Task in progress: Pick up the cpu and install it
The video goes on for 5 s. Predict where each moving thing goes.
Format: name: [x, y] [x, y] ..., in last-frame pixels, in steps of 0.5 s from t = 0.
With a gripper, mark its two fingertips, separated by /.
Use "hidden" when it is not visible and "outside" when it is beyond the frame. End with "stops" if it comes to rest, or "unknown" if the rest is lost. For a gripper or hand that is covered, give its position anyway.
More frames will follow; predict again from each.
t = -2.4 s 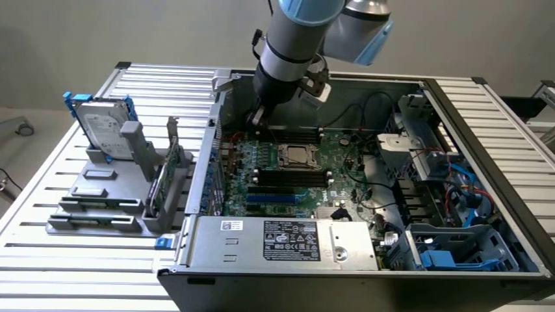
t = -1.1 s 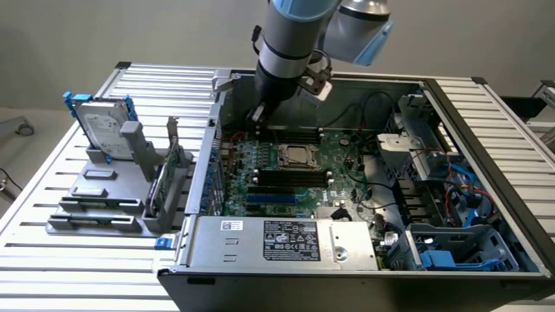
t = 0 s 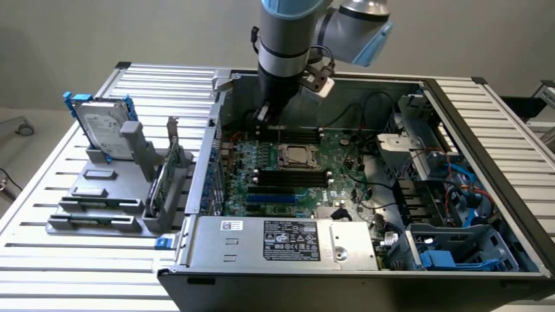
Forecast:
metal CPU socket lever: [279, 133] [286, 135] [290, 135] [290, 135] [290, 135] [290, 135] [290, 135] [292, 136] [293, 137] stops
gripper: [274, 124]/[274, 123] [279, 124]/[279, 123] [281, 124]/[282, 124] [282, 127]/[282, 127] [282, 130]/[282, 130] [282, 133]/[282, 133] [282, 136]/[282, 136] [282, 138]/[282, 138] stops

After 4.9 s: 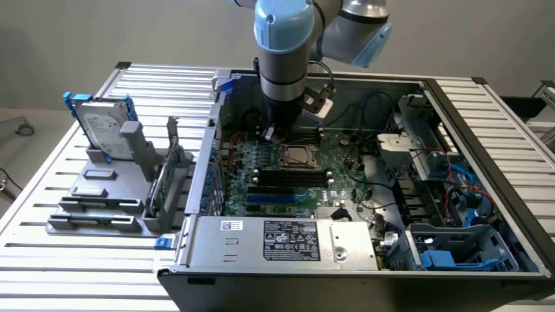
gripper: [283, 141]/[284, 141] [285, 142]/[285, 141] [286, 142]/[286, 142] [286, 142]/[286, 142] [287, 143]/[287, 143] [288, 143]/[289, 143] [290, 143]/[290, 143] [291, 143]/[292, 143] [293, 143]/[293, 143] stops

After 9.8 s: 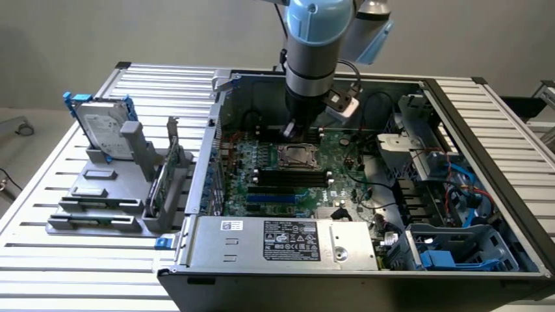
gripper: [300, 139]/[301, 139] [301, 140]/[301, 140] [301, 140]/[301, 140] [301, 141]/[301, 141] [301, 142]/[301, 142] [301, 143]/[301, 143] [300, 143]/[300, 143] [298, 144]/[298, 144] [295, 146]/[296, 146] [293, 149]/[294, 148] [291, 150]/[291, 150]

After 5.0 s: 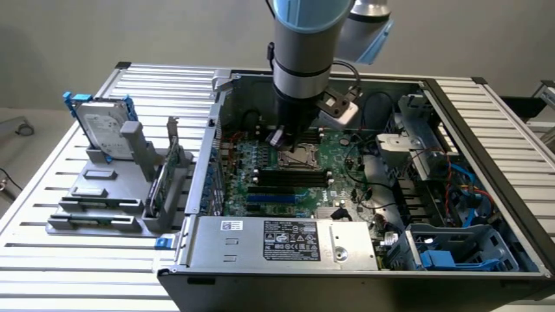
gripper: [291, 150]/[291, 150] [289, 151]/[289, 151] [284, 152]/[284, 152] [284, 153]/[284, 153] [284, 154]/[284, 154] [283, 156]/[283, 156] [282, 157]/[283, 157] [281, 158]/[282, 158] stops

